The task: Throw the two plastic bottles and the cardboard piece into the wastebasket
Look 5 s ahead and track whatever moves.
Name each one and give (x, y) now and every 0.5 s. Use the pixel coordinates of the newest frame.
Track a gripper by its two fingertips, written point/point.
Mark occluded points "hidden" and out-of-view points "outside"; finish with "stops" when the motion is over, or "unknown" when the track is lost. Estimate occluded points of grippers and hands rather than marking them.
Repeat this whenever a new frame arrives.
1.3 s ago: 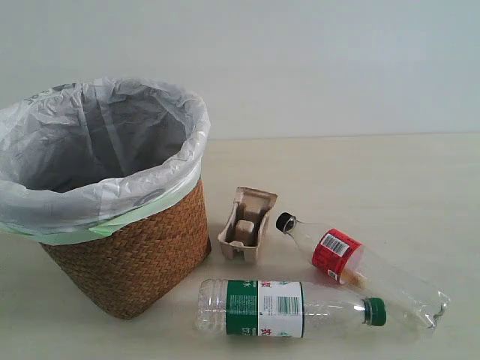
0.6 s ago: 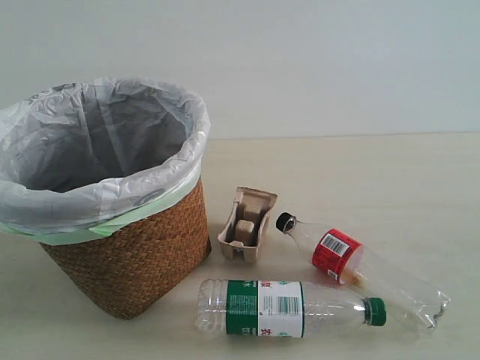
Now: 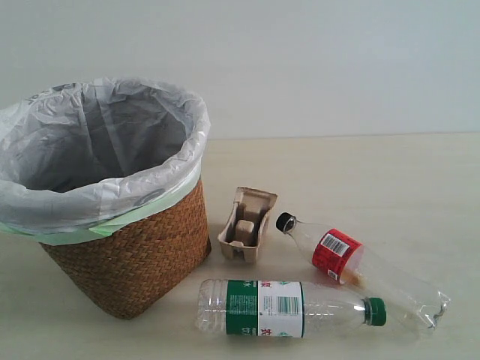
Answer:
red-label plastic bottle: (366, 272) (366, 272) (366, 272) (366, 272) (366, 272) (365, 272) (365, 272) (365, 272) (370, 267) (377, 178) (377, 111)
robot's right gripper: outside outside (455, 150)/(461, 151) (410, 227)/(453, 214) (346, 266)/(375, 240) (346, 283)/(373, 256) (343, 287)/(370, 261) (343, 294)/(371, 269) (349, 289)/(375, 267) (351, 169)/(389, 157) (341, 120)/(384, 124)

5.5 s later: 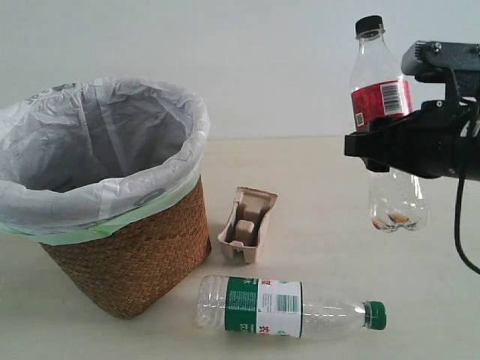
red-label plastic bottle: (388, 129) hidden (253, 4) (130, 144) (102, 187) (104, 197) (107, 208) stops
green-label plastic bottle: (288, 308) (288, 308) (288, 308) (288, 308) (288, 308) (288, 308) (288, 308) (288, 307) (293, 300) (357, 227) (435, 141)
robot's right gripper: (353, 142)/(395, 141) (464, 150)/outside (286, 78)/(326, 82) outside (304, 36)/(359, 22) (343, 267)/(373, 226) (313, 317)/(329, 262) (305, 340)/(319, 287) (305, 345)/(321, 302) (306, 258)/(345, 229) (422, 176)/(478, 167)

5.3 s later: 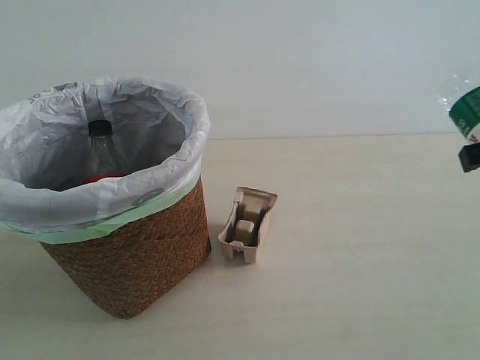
red-label plastic bottle: (107, 210) (107, 210) (119, 209) stops
green-label plastic bottle: (478, 151) (403, 139) (70, 186) (79, 227) stops
brown molded cardboard piece: (247, 224) (247, 224) (247, 224) (247, 224) (247, 224) (247, 224) (247, 224) (263, 221) (303, 201) (367, 179) (440, 185)
robot's right gripper: outside (375, 159)/(423, 156) (193, 22)/(251, 20) (252, 82)/(306, 73) (241, 180)/(288, 179) (229, 199)/(273, 203) (228, 214)/(270, 217) (240, 229)/(268, 231) (284, 192)/(304, 189) (353, 184)/(376, 182) (448, 180)/(475, 179)

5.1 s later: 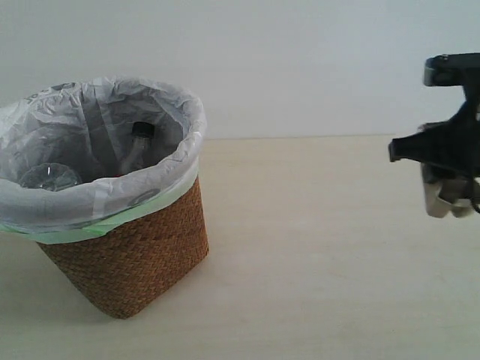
robot's right gripper: (429, 175)/(454, 174) outside outside (302, 53)/(306, 53) (456, 208)/(460, 207) outside outside outside outside stops

